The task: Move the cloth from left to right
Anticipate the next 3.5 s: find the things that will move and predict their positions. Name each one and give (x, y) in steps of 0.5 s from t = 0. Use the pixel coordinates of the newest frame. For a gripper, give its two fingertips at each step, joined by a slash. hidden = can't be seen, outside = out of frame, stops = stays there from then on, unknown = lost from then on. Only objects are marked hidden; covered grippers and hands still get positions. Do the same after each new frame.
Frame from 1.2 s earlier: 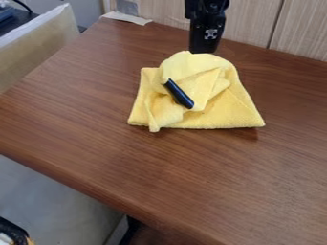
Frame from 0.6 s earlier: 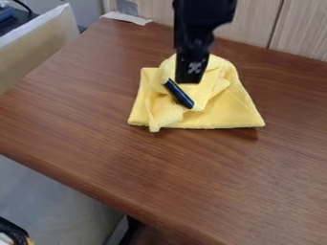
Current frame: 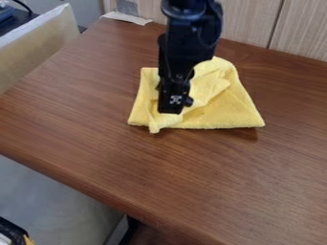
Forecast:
yellow cloth: (194, 96) (193, 97) (193, 97) (192, 87) (186, 82) (181, 80) (183, 83) (184, 84)
black marker: (175, 95) (170, 89) (168, 88) (175, 36) (161, 26) (144, 29) (139, 42) (139, 43)
black robot gripper: (169, 113)/(177, 90) (164, 105)/(168, 91) (163, 101)/(166, 94) (169, 48)/(171, 41) (157, 37)/(157, 30) (143, 39)/(141, 32) (139, 52)/(136, 45) (140, 54)/(130, 42)

